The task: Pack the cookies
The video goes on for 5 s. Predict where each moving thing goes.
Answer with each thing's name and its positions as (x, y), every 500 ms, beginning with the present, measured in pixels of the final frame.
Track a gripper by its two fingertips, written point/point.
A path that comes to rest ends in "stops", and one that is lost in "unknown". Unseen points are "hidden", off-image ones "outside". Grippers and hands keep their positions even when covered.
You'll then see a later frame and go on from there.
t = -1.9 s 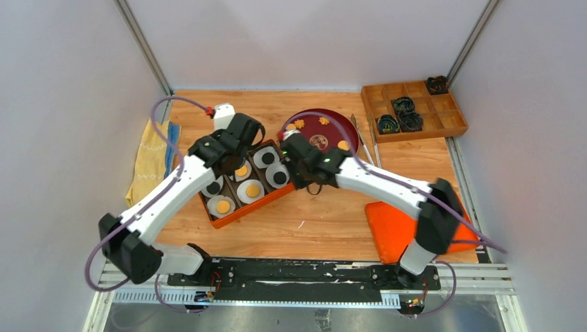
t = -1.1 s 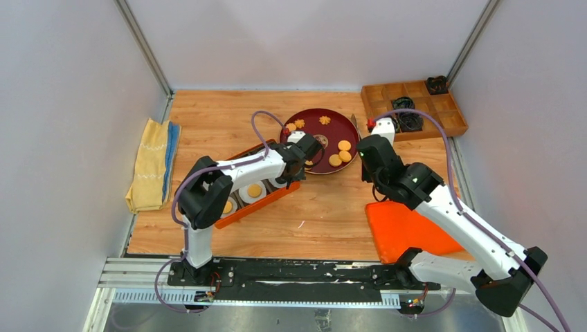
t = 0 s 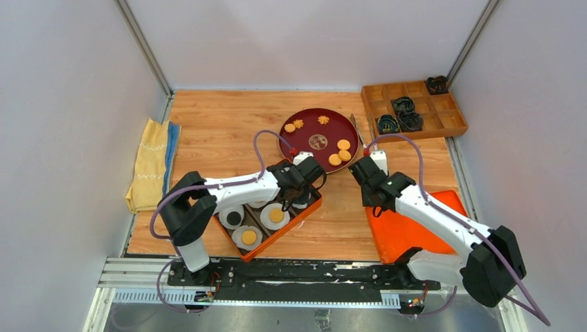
orange cookie box with paper cups: (267, 210) (267, 210) (267, 210) (260, 204) (249, 195) (243, 186) (242, 184) (248, 188) (274, 214) (288, 223) (288, 223)
orange rectangular lid: (419, 226) (419, 228) (413, 222) (402, 199) (396, 192) (395, 186) (396, 183) (398, 181) stops
robot's left gripper: (302, 199)/(302, 199) (294, 203)/(295, 203) (292, 228)/(292, 228) (252, 250)/(252, 250) (229, 232)/(229, 232) (226, 205)/(226, 205) (258, 186)/(259, 186) (285, 188)/(285, 188) (318, 203)/(318, 203) (332, 228)/(332, 228) (300, 189)/(300, 189)
robot's right gripper: (371, 199)/(381, 198) (370, 219)/(371, 219) (363, 213)/(363, 213) (358, 182)/(358, 182) (356, 176)/(356, 176) (356, 172)/(356, 172) (357, 169)/(357, 169) (359, 165)/(359, 165) stops

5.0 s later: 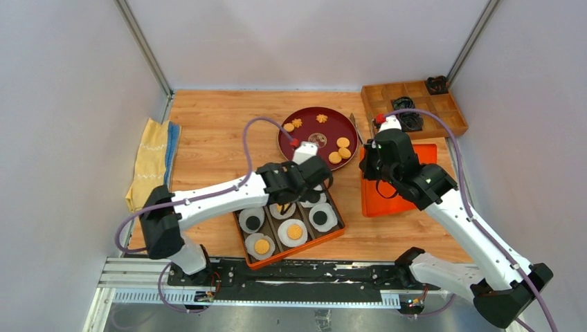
orange cookie box with paper cups: (288, 223) (285, 220) (276, 210) (269, 199) (266, 195) stops
orange rectangular lid: (401, 180) (400, 180) (400, 180) (396, 178) (384, 172) (373, 166) (358, 162) (344, 157) (335, 153) (338, 151) (334, 146)
robot's left gripper: (303, 191)/(303, 191) (269, 200)/(269, 200) (264, 189)/(264, 189) (275, 166)/(275, 166) (267, 156)/(267, 156) (294, 141)/(302, 142) (304, 135)/(316, 134) (314, 155)/(322, 152) (319, 156)/(320, 155) (322, 153)/(324, 151) (320, 140)/(322, 138)
robot's right gripper: (362, 164)/(362, 164) (360, 163)/(360, 163) (362, 163)/(362, 163) (362, 164)/(362, 164) (356, 164)/(356, 164) (343, 170)/(343, 170) (336, 197)/(336, 197) (316, 203)/(316, 203) (302, 204)/(302, 204) (307, 199)/(314, 185) (311, 198)/(319, 181)

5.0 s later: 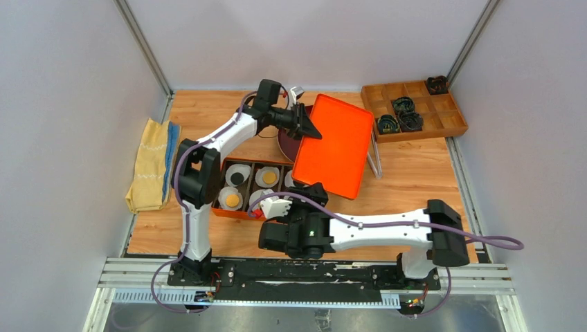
orange rectangular lid: (334, 146) (324, 157) (330, 152) (344, 141) (308, 137) (282, 163) (261, 159) (259, 174) (260, 182) (266, 186) (272, 186)
robot's left gripper: (319, 139)/(321, 137) (309, 150)/(311, 148) (305, 146)/(311, 141) (241, 80)/(253, 74) (224, 109)/(238, 104) (207, 121)/(218, 117) (211, 141)/(214, 140) (210, 156)/(210, 156) (212, 169)/(213, 169) (228, 175)/(228, 175) (242, 179)/(242, 179)
robot's right gripper: (311, 198)/(318, 183) (320, 189)/(321, 187) (323, 188)/(324, 186) (339, 174)/(342, 172) (325, 163)/(329, 160) (307, 174)/(308, 174) (294, 164)/(294, 165) (288, 175)/(288, 176) (291, 182)/(291, 183) (298, 187)/(298, 188) (304, 182)/(308, 186)

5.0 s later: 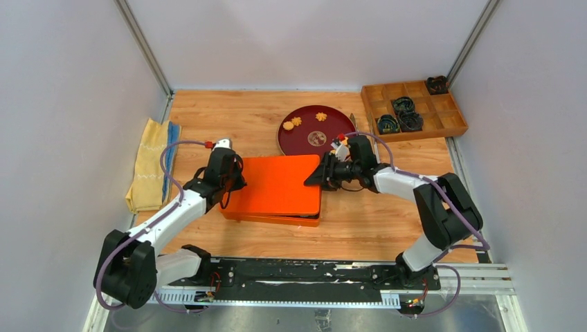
robot's left gripper: (243, 179)/(243, 179) (249, 179)/(249, 179) (222, 159)/(222, 159) (217, 192)/(217, 192) (226, 190)/(226, 190) (214, 194)/(214, 194) (205, 179)/(205, 179) (255, 180)/(255, 180) (266, 174)/(267, 174) (211, 173)/(211, 173) (216, 197)/(216, 197)
robot's right gripper: (305, 183)/(310, 187) (325, 183)/(332, 186) (340, 196)/(340, 196) (337, 198)/(337, 198) (327, 200)/(327, 200) (341, 194)/(341, 194) (363, 181)/(363, 181) (343, 171)/(343, 171) (316, 188)/(316, 188) (344, 179)/(344, 179) (352, 193)/(352, 193)

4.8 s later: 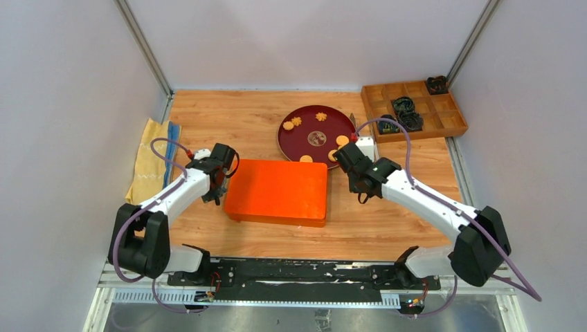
robot's left gripper: (210, 198)/(210, 198) (228, 197)/(229, 197) (234, 195)/(234, 195) (235, 195)/(235, 195) (223, 165)/(223, 165) (259, 191)/(259, 191) (267, 187)/(267, 187) (254, 177)/(254, 177) (245, 171)/(245, 171) stops
robot's right gripper: (361, 185)/(361, 185) (338, 197)/(338, 197) (334, 186)/(334, 186) (322, 207)/(322, 207) (323, 201)/(323, 201) (327, 169)/(327, 169) (332, 167)/(332, 167) (336, 159)/(336, 159) (353, 152)/(356, 152) (362, 150)/(369, 149) (366, 152)/(372, 151)

